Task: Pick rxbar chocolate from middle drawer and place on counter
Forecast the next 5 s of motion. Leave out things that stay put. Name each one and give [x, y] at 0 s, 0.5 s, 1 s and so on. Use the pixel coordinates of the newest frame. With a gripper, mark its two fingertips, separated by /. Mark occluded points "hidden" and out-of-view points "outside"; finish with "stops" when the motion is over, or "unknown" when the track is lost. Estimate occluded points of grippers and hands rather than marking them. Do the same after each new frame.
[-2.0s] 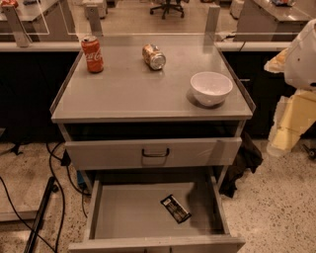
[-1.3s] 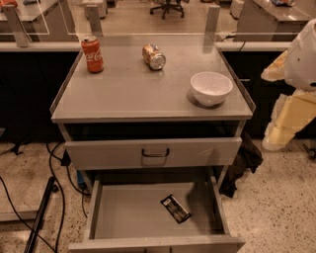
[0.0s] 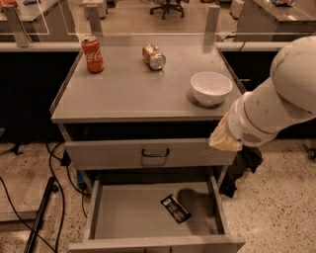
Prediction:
robot gripper: [212, 137]/[210, 144] [210, 147]/[209, 154] [209, 157]/[208, 164] [203, 173]/[201, 179] [196, 185]/[194, 191] [191, 193]/[189, 198] [188, 199]/[186, 204] [185, 202]/[183, 206] [181, 203]/[178, 208] [180, 201]/[175, 210] [182, 199]/[171, 216]

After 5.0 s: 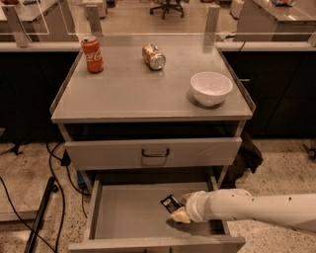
black rxbar chocolate bar: [176, 209] [176, 209] [176, 209] [176, 209] [176, 209] [176, 209] [176, 209] [174, 209] [172, 208] [170, 207] [168, 205]
robot gripper: [182, 199]/[171, 216] [187, 195]/[168, 225] [185, 199]/[168, 225] [185, 200]/[167, 225] [184, 202]/[166, 224] [184, 202]/[166, 224] [183, 203]/[166, 223] [180, 204]/[167, 220] [178, 202]/[169, 213] [176, 200]/[168, 213] [174, 198]/[166, 212]

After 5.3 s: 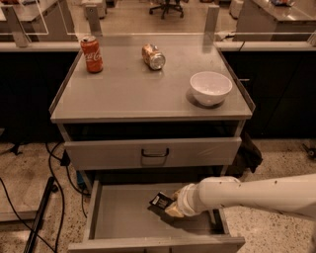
black rxbar chocolate bar: [166, 204] [166, 206] [166, 207] [165, 194] [164, 186] [163, 181] [162, 177] [159, 158] [151, 130] [142, 115] [132, 103]
robot gripper: [173, 197]/[165, 211] [173, 198]/[166, 213] [172, 199]/[166, 215] [170, 185]/[167, 202] [170, 177]/[169, 194] [169, 171]/[170, 189] [168, 167]/[169, 185] [165, 147]/[165, 166] [156, 118]/[157, 138] [147, 103]/[147, 123] [137, 91]/[138, 110]

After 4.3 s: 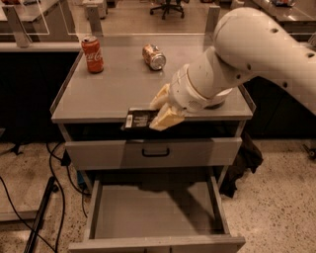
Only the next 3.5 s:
black rxbar chocolate bar: [145, 120] [136, 107] [133, 101] [134, 100] [136, 102] [135, 103] [135, 103] [136, 100]
robot gripper: [150, 106]/[151, 127] [140, 95]/[141, 114] [138, 90]/[138, 108] [140, 89]/[139, 106] [142, 92]/[141, 108] [141, 93]/[140, 109] [142, 93]/[140, 110] [143, 91]/[141, 106]

